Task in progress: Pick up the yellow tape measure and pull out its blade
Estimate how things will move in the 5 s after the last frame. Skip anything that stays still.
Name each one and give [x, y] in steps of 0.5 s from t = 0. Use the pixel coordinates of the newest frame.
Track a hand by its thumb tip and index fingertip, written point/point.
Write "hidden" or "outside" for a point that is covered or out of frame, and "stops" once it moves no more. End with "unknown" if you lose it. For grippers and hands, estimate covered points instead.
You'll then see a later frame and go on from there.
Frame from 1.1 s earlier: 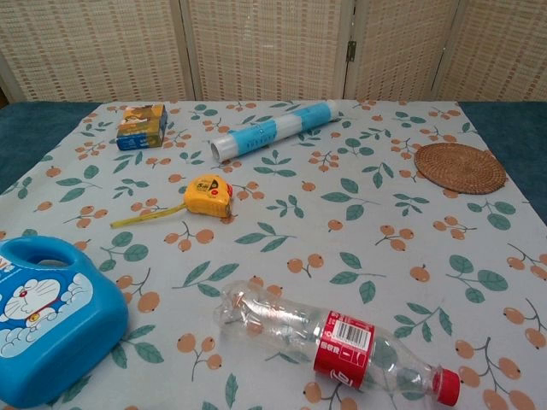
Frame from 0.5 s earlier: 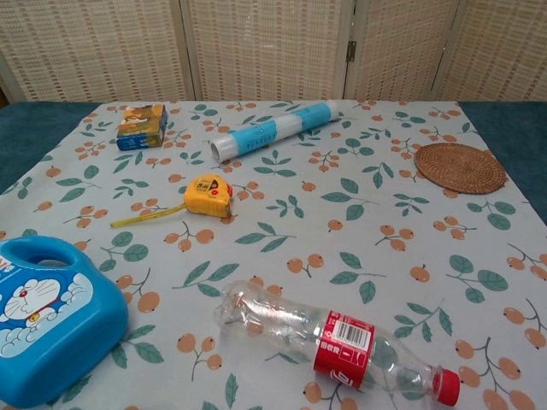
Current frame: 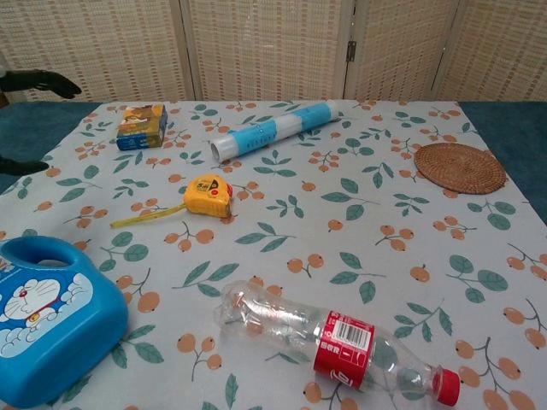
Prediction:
yellow tape measure: [208, 196] [208, 196] [208, 196] [208, 196] [208, 196] [215, 187] [242, 147] [271, 119] [286, 123] [293, 122] [295, 119]
left robot hand: [47, 166]/[80, 91] [145, 198]/[181, 133] [192, 213]/[222, 161] [201, 212]/[222, 169] [207, 210]/[223, 176] [216, 200]/[227, 169] [245, 157]/[250, 123] [276, 127]/[275, 91] [291, 130]/[289, 96] [299, 128]/[294, 96] [302, 125]/[298, 92]
right robot hand: outside outside outside outside outside outside outside [403, 93]/[409, 7] [348, 104]/[337, 11] [326, 114]/[315, 24] [319, 111]/[308, 25]

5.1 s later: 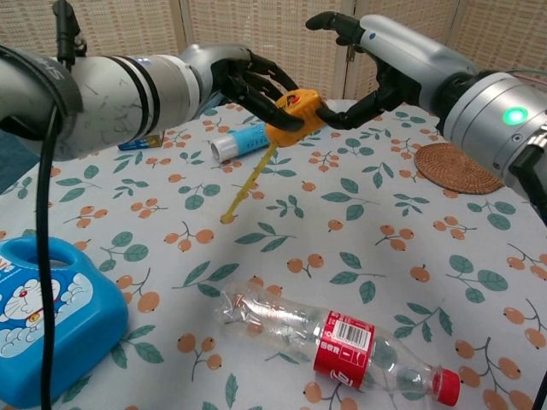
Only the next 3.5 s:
yellow tape measure: [295, 118] [293, 121] [290, 121] [288, 116] [287, 116] [271, 126] [240, 140] [208, 155]
left robot hand: [303, 125]/[298, 91] [300, 126]/[294, 95] [296, 126]/[289, 96] [294, 121]/[287, 91] [293, 121]/[286, 91] [275, 133]/[271, 102] [243, 148]/[244, 117] [209, 164]/[214, 133]
right robot hand: [317, 111]/[307, 25] [322, 99]/[320, 14] [331, 86]/[326, 28] [331, 80]/[330, 62] [341, 71]/[335, 68] [368, 53]/[358, 52] outside outside

